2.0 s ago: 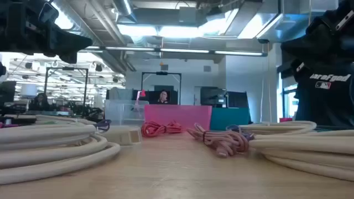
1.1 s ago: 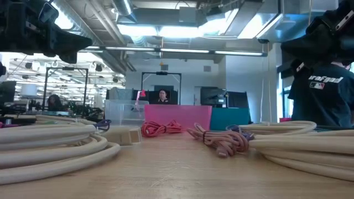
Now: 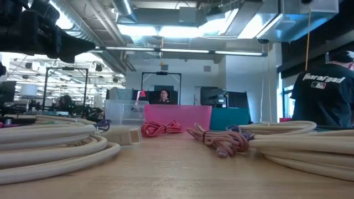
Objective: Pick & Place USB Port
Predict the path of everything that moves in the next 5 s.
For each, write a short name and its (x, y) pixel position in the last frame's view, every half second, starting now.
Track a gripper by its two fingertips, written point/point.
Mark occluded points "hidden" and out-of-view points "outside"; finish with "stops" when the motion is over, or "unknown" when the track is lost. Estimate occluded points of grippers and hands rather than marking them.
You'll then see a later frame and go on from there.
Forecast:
coiled white cable: hidden hidden hidden hidden hidden hidden hidden hidden hidden (269, 117) (249, 71)
robot's left gripper: (95, 47)/(95, 47) (94, 29)/(94, 29) outside outside outside outside outside stops
robot's right gripper: outside outside outside (274, 28)/(274, 28) (281, 82)/(287, 82) (267, 100)/(274, 101) (265, 122)/(270, 121) (268, 124)/(272, 123) (267, 126)/(271, 126) (271, 126)/(272, 126) (229, 50)/(230, 52)

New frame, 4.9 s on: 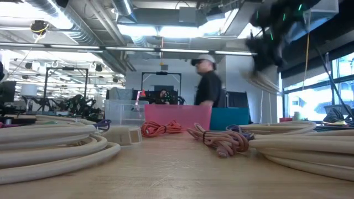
coiled white cable: (263, 83) (191, 23) (177, 71) (169, 99) hidden hidden hidden hidden hidden hidden hidden
coiled white cable: (277, 130) (277, 130) (277, 130) (277, 130) (277, 130) (277, 130) (277, 130) (277, 130) (277, 130) (275, 125) (272, 122)
robot's left gripper: outside outside outside outside outside outside (94, 2)/(94, 2) (87, 3)/(87, 3) (79, 10)/(79, 10) stops
robot's right gripper: (248, 76)/(249, 77) (183, 19)/(184, 21) (171, 80)/(172, 81) (170, 109)/(171, 110) (173, 119)/(174, 120) (167, 109)/(173, 112) (185, 41)/(187, 53) (225, 4)/(228, 16) (276, 73)/(276, 76) (273, 120)/(272, 121) (265, 135)/(265, 133)

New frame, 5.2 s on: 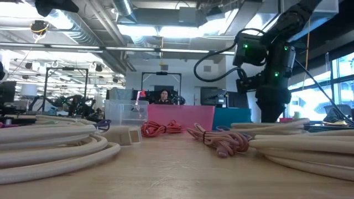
coiled white cable: (270, 129) (264, 64) (185, 28) (186, 84) hidden hidden hidden hidden hidden hidden hidden
robot's left gripper: (79, 12)/(79, 12) (79, 12)/(79, 12) (79, 13)/(79, 13) (79, 13)/(79, 13) (79, 14)/(79, 14) (79, 14)/(79, 14) (75, 20)/(75, 20) (62, 48)/(63, 47) (66, 71)/(67, 71) (57, 100)/(58, 100) (58, 111)/(62, 111)
robot's right gripper: (262, 135)/(262, 134) (251, 82)/(251, 83) (183, 40)/(184, 42) (186, 94)/(187, 95) (178, 114)/(179, 115) (180, 120)/(182, 119) (183, 94)/(189, 95) (200, 27)/(204, 34) (212, 11)/(217, 18) stops

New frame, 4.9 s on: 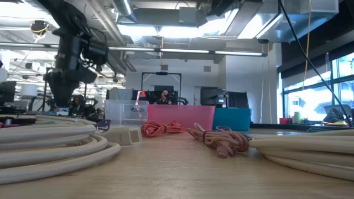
coiled white cable: (65, 122) (65, 121) (64, 121) (83, 84) (125, 31) (161, 60) (173, 96) hidden hidden hidden hidden
robot's left gripper: (58, 107)/(61, 107) (56, 116)/(60, 119) (59, 122)/(62, 125) (54, 94)/(55, 94) (126, 38)/(127, 37) (158, 64)/(158, 64) (169, 95)/(169, 95) (174, 112)/(174, 112) (173, 111)/(175, 112) (176, 63)/(179, 57) outside
robot's right gripper: (212, 11)/(217, 17) (212, 11)/(217, 17) (212, 12)/(217, 17) (213, 12)/(217, 17) (213, 13)/(217, 18) (217, 8)/(222, 13) (219, 6)/(224, 11) (219, 6)/(224, 11) (219, 6)/(224, 11) (221, 4)/(225, 9) (263, 0)/(269, 12)

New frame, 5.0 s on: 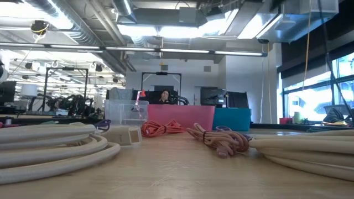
coiled white cable: (314, 153) (314, 153) (314, 153) (314, 153) (313, 136) (313, 50) (232, 4) (196, 21) (187, 59) (181, 93) (181, 105)
robot's left gripper: outside (72, 19)/(73, 5) (78, 24)/(79, 14) (81, 21)/(83, 12) (81, 22)/(83, 13) stops
robot's right gripper: (263, 0)/(269, 12) outside/(281, 20) (314, 51)/(313, 78) (332, 125)/(320, 133) (324, 148)/(320, 148) (315, 69)/(315, 69) (217, 6)/(217, 6) (195, 26)/(195, 26) (189, 63)/(189, 63) (184, 94)/(185, 94) (187, 111)/(188, 112)

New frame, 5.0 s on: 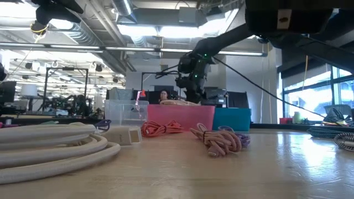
coiled white cable: (58, 151) (58, 151) (58, 151) (58, 151) (58, 151) (58, 151) (59, 150) (86, 126) (132, 86) (177, 46) (184, 86)
robot's left gripper: (81, 23)/(83, 15) (81, 23)/(83, 15) (81, 21)/(82, 12) (85, 34)/(84, 24) (111, 55)/(103, 41) (63, 90)/(45, 73) (60, 132)/(44, 122) (57, 139)/(53, 137) (103, 57)/(103, 56) (166, 45)/(167, 45) (174, 78)/(174, 78)
robot's right gripper: (187, 111)/(188, 112) (185, 101)/(189, 103) (194, 36)/(197, 44) outside outside outside outside outside outside outside outside

